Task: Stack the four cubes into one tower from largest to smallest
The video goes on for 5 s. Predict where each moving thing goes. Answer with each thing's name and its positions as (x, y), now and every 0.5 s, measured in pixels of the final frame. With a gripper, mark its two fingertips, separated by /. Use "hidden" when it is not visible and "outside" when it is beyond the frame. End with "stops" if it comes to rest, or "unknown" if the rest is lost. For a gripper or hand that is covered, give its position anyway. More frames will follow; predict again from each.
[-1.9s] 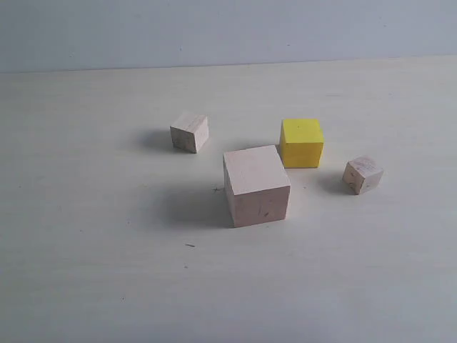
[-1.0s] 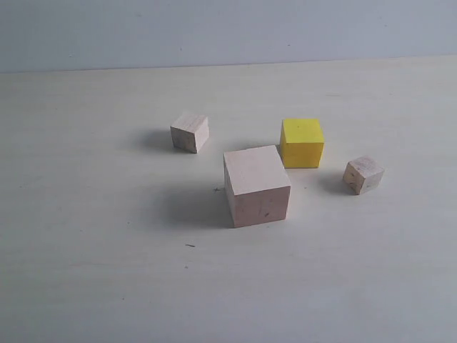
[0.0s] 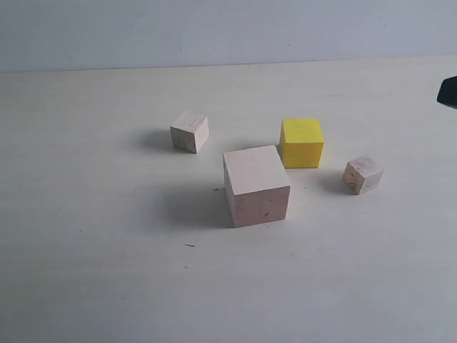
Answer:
robot's left gripper: outside outside outside outside outside outside outside outside outside outside (53, 96)/(54, 96)
robot's right gripper: (432, 96)/(432, 96) (357, 154)/(357, 154) (356, 153)/(356, 153) (353, 157)/(354, 157) (353, 158)/(353, 158) (353, 157)/(354, 157) (361, 151)/(361, 151) (360, 155)/(360, 155) (360, 155)/(360, 155) (362, 156)/(362, 156) (366, 164)/(366, 164)

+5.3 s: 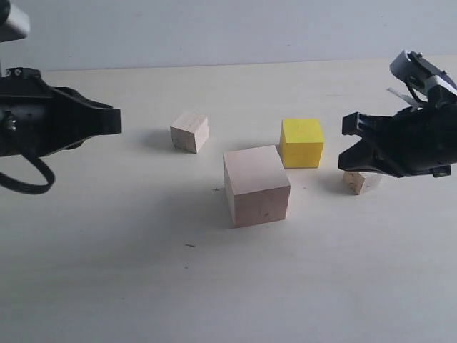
large wooden cube: (256, 186) (256, 186) (256, 186) (251, 186) (242, 186) (237, 187) (232, 186) (232, 186) (231, 185) (226, 180) (215, 178)
robot's left gripper: (111, 115)/(112, 115) (133, 134)/(133, 134) (145, 173)/(145, 173) (164, 187)/(164, 187) (170, 183)/(170, 183) (175, 172)/(176, 172) (174, 172)/(175, 172) (187, 181)/(187, 181) (199, 173)/(199, 173) (196, 175)/(197, 175) (187, 169)/(187, 169)
robot's right gripper: (339, 164)/(339, 164) (299, 158)/(299, 158) (298, 165)/(298, 166) (282, 186)/(282, 186) (271, 174)/(271, 174) (264, 169)/(264, 169) (257, 127)/(257, 127) (274, 181)/(274, 181) (262, 191)/(262, 191) (252, 172)/(252, 172) (244, 168)/(245, 168)

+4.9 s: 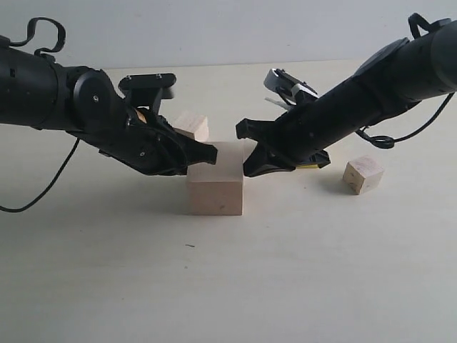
robot's left gripper: (187, 169)/(188, 169) (182, 166)/(182, 166) (181, 163)/(181, 163) (143, 118)/(143, 118) (102, 114)/(103, 114) (98, 110)/(98, 110) stops
robot's right gripper: (245, 172)/(246, 172) (242, 165)/(243, 165) (242, 165)/(243, 165) (279, 111)/(279, 111) (321, 78)/(329, 79) (292, 103)/(338, 107) (273, 104)/(322, 111) (281, 112)/(332, 118) (282, 133)/(331, 139) (269, 141)/(318, 143) (284, 146)/(321, 145)

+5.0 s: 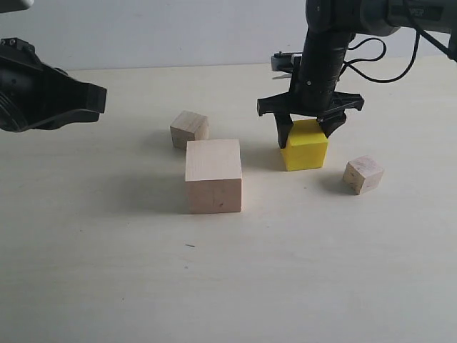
yellow cube: (303, 145) (304, 110) (305, 85) (273, 101) (264, 83) (245, 107) (219, 126) (214, 120) (205, 134) (204, 135) (222, 123)
robot's left gripper: (97, 110)/(98, 110) (97, 111)/(98, 111) (96, 110)/(97, 110) (101, 116)/(101, 116) (104, 117)/(105, 117) (104, 129)/(104, 129) (104, 129)/(105, 129) (103, 134)/(104, 134) (103, 135)/(104, 135) (103, 141)/(103, 141) (107, 141)/(108, 141)
robot's right gripper: (284, 146)/(321, 145) (282, 110)/(318, 107) (280, 79)/(311, 79) (258, 111)/(268, 84) (250, 87)/(265, 62) (242, 108)/(249, 85) (212, 141)/(216, 115) (205, 138)/(210, 114) (197, 144)/(201, 120) (190, 152)/(193, 125) (204, 138)/(209, 115)

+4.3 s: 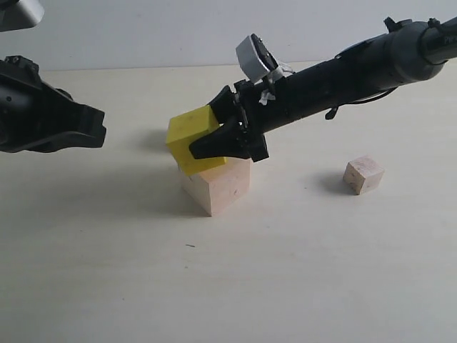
yellow cube: (196, 139) (214, 127) (233, 115) (254, 103) (283, 93) (284, 93) (284, 97) (284, 97) (284, 97) (284, 97) (263, 104)
robot's left gripper: (103, 137)/(104, 137) (105, 141)/(105, 141) (109, 137)/(110, 137) (154, 172)/(155, 172) (183, 175)/(183, 175) (180, 157)/(180, 157) (180, 148)/(181, 148) (182, 154)/(182, 154) (181, 142)/(181, 142) (190, 132)/(190, 132) (166, 111)/(166, 111)
robot's right gripper: (190, 152)/(193, 125) (192, 150)/(195, 124) (222, 123)/(228, 101) (253, 107)/(260, 87) (278, 97)/(286, 80) (278, 98)/(286, 81) (278, 102)/(287, 86) (278, 101)/(287, 85) (278, 101)/(287, 85) (278, 101)/(287, 85) (247, 120)/(253, 100)

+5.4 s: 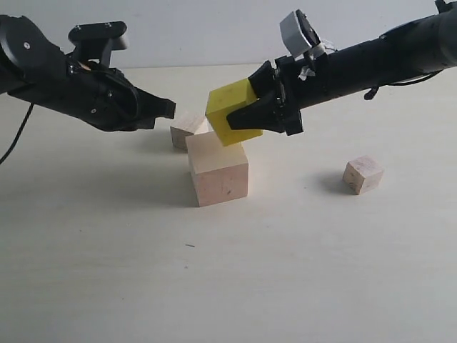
yellow cube: (234, 112) (242, 79) (249, 75) (250, 75) (242, 85) (225, 106) (204, 131) (205, 128) (206, 124) (207, 123) (213, 126)
robot's left gripper: (151, 121)/(152, 121) (165, 157)/(166, 157) (183, 141)/(183, 141) (186, 139)/(187, 139) (186, 130)/(187, 130) (156, 112)/(157, 112) (131, 70)/(132, 70) (132, 84)/(133, 84) (133, 89)/(133, 89) (133, 93)/(134, 93) (133, 93)/(133, 93)
robot's right gripper: (228, 122)/(232, 97) (236, 87)/(242, 63) (244, 81)/(252, 59) (244, 81)/(252, 59) (228, 94)/(235, 71) (222, 112)/(226, 86) (198, 142)/(200, 115) (197, 139)/(199, 111) (198, 135)/(203, 107) (201, 136)/(206, 109) (202, 137)/(209, 110)

